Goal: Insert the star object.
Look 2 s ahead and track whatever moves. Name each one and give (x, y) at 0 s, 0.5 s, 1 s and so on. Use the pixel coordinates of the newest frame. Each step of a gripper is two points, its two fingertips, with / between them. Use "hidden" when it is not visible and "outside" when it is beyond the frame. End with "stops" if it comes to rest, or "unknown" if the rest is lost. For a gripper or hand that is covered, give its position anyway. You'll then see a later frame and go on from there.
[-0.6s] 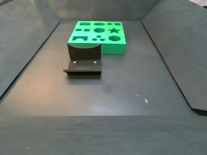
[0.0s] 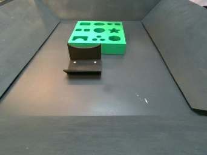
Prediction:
brown star-shaped peg: hidden (118, 1) (116, 13) (116, 19) (115, 22)
robot gripper: outside outside (110, 13)/(124, 12) (110, 16)/(124, 15) (109, 19)/(123, 17)

